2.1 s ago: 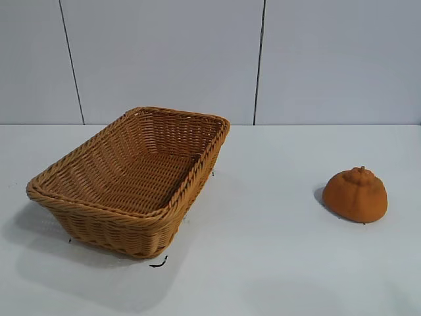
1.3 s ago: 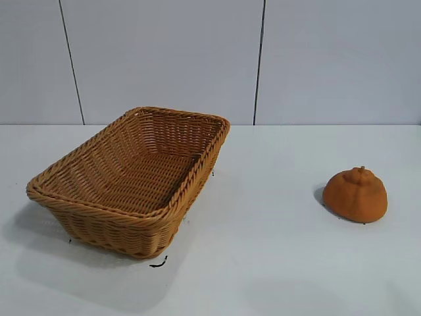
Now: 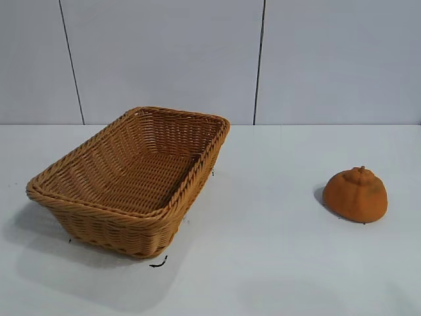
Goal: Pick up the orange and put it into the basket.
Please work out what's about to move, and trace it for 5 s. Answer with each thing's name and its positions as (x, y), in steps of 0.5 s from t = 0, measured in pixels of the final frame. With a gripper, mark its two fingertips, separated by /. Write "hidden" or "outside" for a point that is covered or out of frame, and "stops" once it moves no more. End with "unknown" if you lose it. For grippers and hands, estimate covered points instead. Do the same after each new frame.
brown wicker basket: (128, 182) (128, 182) (128, 182) (128, 182) (128, 182) (128, 182) (129, 183) (130, 183) (136, 179) (138, 143) (139, 123)
left gripper: outside outside outside (59, 89)/(1, 150) (94, 141)/(12, 206) (107, 173)/(48, 238) (108, 192)/(70, 243) (100, 208)/(85, 241) (93, 205)/(85, 230) (65, 159)/(49, 170) (44, 126)/(20, 125)

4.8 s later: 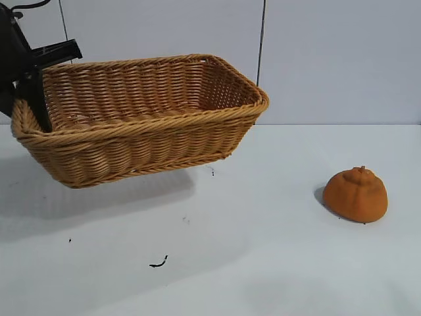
brown wicker basket: (139, 121) (148, 134) (163, 169) (168, 193) stops
left gripper: (48, 131)/(28, 134) (58, 134)/(36, 132) (81, 169)/(61, 164) (101, 189)/(61, 190) (108, 153)/(43, 165) (73, 114)/(11, 125) outside outside outside outside outside

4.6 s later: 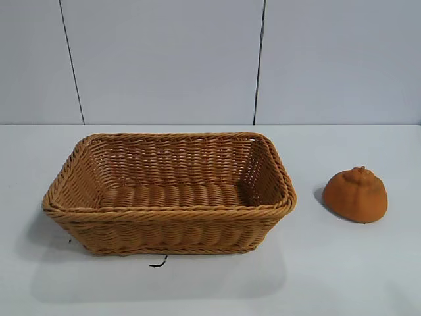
orange with knobby top: (355, 195) (355, 195) (355, 195) (355, 195) (355, 195) (355, 195) (355, 195) (355, 195) (358, 190) (360, 121) (334, 81)
right gripper: outside outside outside outside outside (359, 95)/(420, 103) (335, 152)/(400, 161) (327, 185)/(392, 194) (353, 191)/(376, 185) (356, 121)/(375, 114) (329, 81)/(349, 74)

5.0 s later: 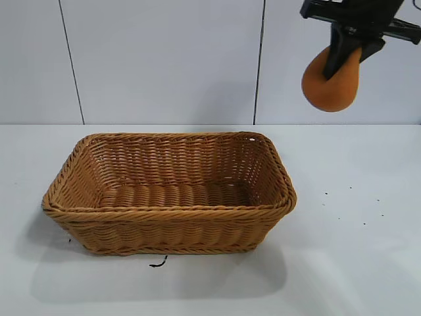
orange with knobby top: (332, 78) (251, 117) (177, 158) (181, 187) (182, 191) stops
right gripper: (327, 78)/(347, 71) (248, 118)/(264, 109) (175, 160)/(189, 150) (164, 183)/(201, 170) (161, 156)/(223, 145) (201, 91)/(261, 84) (322, 77)/(382, 77) (341, 94)/(405, 97) outside outside outside

